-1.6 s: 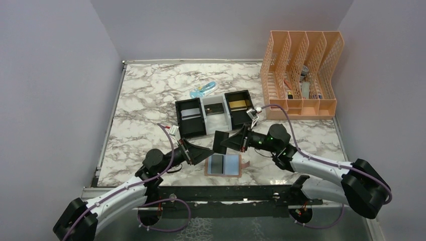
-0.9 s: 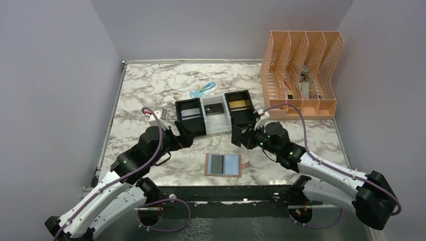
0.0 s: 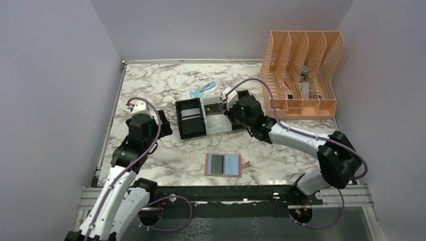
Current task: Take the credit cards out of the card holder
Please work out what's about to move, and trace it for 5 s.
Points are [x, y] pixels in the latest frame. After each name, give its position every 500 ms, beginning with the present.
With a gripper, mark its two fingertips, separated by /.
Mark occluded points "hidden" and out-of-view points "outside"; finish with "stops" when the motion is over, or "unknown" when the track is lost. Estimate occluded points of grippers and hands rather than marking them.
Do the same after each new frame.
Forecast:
robot's left gripper: [148, 127]/[168, 122] [147, 129]/[168, 123] [147, 128]/[167, 123] [147, 128]/[167, 123] [147, 129]/[167, 123] [147, 129]/[168, 123] [147, 129]/[168, 123] [148, 129]/[168, 124] [150, 129]/[170, 124] [160, 129]/[179, 127] [179, 134]/[192, 134]
robot's right gripper: [222, 111]/[223, 110] [219, 106]/[219, 105] [218, 102]/[218, 101] [216, 106]/[216, 105] [214, 108]/[215, 106] [214, 112]/[215, 108] [214, 113]/[215, 107] [211, 106]/[214, 99] [218, 112]/[228, 106] [219, 146]/[225, 143] [220, 158]/[225, 159]

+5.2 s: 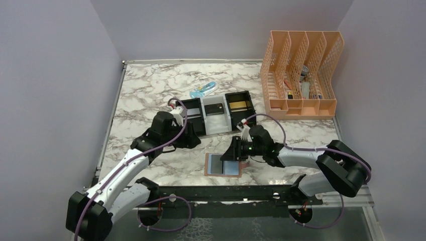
robot's left gripper: [189, 139]/[200, 141] [208, 157]/[215, 158] [212, 160]/[215, 161] [212, 161]/[215, 162] [212, 162]/[214, 163] [211, 162]/[214, 163] [211, 162]/[214, 163] [211, 162]/[214, 163] [211, 161]/[217, 162] [220, 163]/[224, 164] [218, 163]/[222, 164]

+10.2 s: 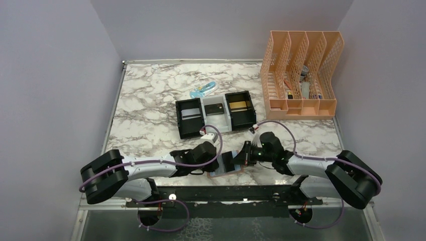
black credit card: [228, 161] [231, 158] [228, 155] [229, 154] [229, 146] hidden hidden hidden hidden hidden hidden
robot's left gripper: [216, 165]/[218, 165] [211, 163]/[215, 164] [201, 148]/[218, 153] [173, 130]/[193, 131] [158, 131]/[179, 129] stops
robot's right gripper: [231, 162]/[231, 162] [234, 158]/[234, 158] [231, 155]/[232, 155] [233, 156]/[233, 156] [233, 148]/[233, 147] [230, 127]/[230, 126] [222, 110]/[223, 109] [217, 109]/[217, 108] [216, 107]/[216, 107] [214, 108]/[214, 106] [214, 113]/[214, 109]

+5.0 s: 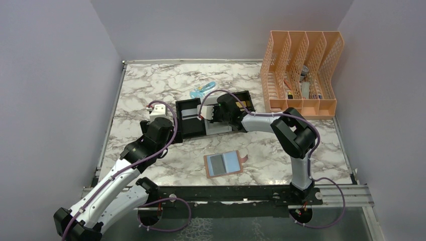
robot's left gripper: [157, 133]/[178, 131] [157, 133]/[178, 131] [157, 133]/[178, 131] [157, 132]/[178, 131] [156, 132]/[178, 131] [156, 132]/[178, 131] [156, 132]/[178, 131] [156, 132]/[178, 131] [166, 134]/[186, 133] [191, 150]/[205, 149] [203, 162]/[213, 160]
robot's right gripper: [214, 113]/[214, 109] [214, 113]/[214, 109] [213, 114]/[214, 108] [214, 118]/[221, 109] [216, 159]/[222, 154] [215, 161]/[222, 157] [212, 162]/[217, 159] [213, 162]/[214, 161] stops

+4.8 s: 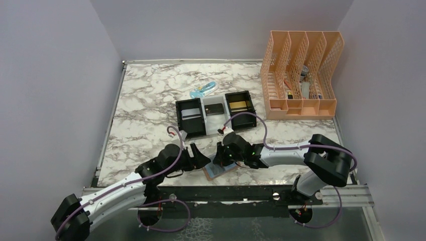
dark grey credit card: [214, 166] [214, 166] [214, 166] [214, 166] [214, 166] [215, 165] [220, 162] [223, 161] stops
robot's left gripper: [199, 161]/[210, 159] [206, 163]/[215, 160] [205, 163]/[212, 160] [207, 164]/[210, 162] [209, 163]/[210, 162] [213, 159]/[218, 158] [222, 157]/[227, 156] [219, 158]/[226, 157] [219, 161]/[225, 159] stops
robot's right gripper: [213, 161]/[214, 161] [213, 161]/[214, 161] [212, 161]/[213, 161] [212, 161]/[213, 161] [210, 160]/[214, 159] [224, 146]/[230, 145] [234, 144]/[241, 143] [231, 147]/[238, 145] [225, 155]/[229, 154] [225, 156]/[228, 155] [229, 158]/[231, 158]

